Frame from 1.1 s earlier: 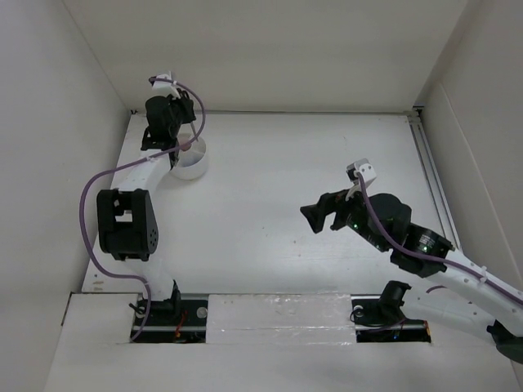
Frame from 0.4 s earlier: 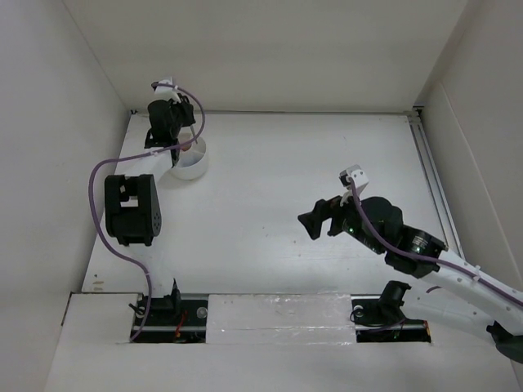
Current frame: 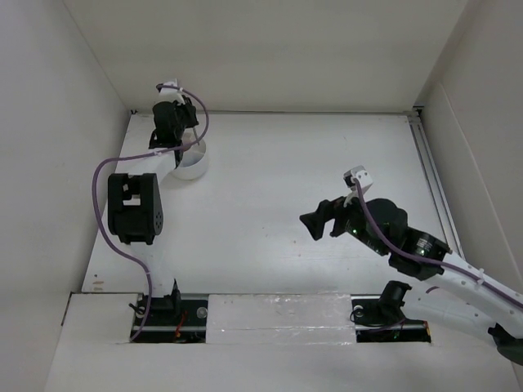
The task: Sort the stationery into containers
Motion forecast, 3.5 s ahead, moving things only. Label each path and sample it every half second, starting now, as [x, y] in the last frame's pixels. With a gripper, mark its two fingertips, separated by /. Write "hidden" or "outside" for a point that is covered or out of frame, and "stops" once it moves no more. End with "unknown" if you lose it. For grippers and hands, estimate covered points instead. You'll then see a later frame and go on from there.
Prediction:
black-handled scissors: [194, 127] [197, 132] [197, 134] [199, 138] stops
robot's left gripper: [191, 107]/[193, 107] [195, 113]/[198, 112] [194, 116]/[196, 116] [195, 124]/[198, 123] [193, 124]/[202, 122] [180, 102]/[200, 99] [132, 93]/[163, 78] [125, 185]/[153, 170]
robot's right gripper: [301, 215]/[326, 203] [304, 215]/[329, 203] [313, 216]/[336, 204] [317, 220]/[341, 207] [317, 220]/[341, 208] [317, 220]/[340, 208] [350, 196]/[379, 190] [413, 192]/[445, 192]

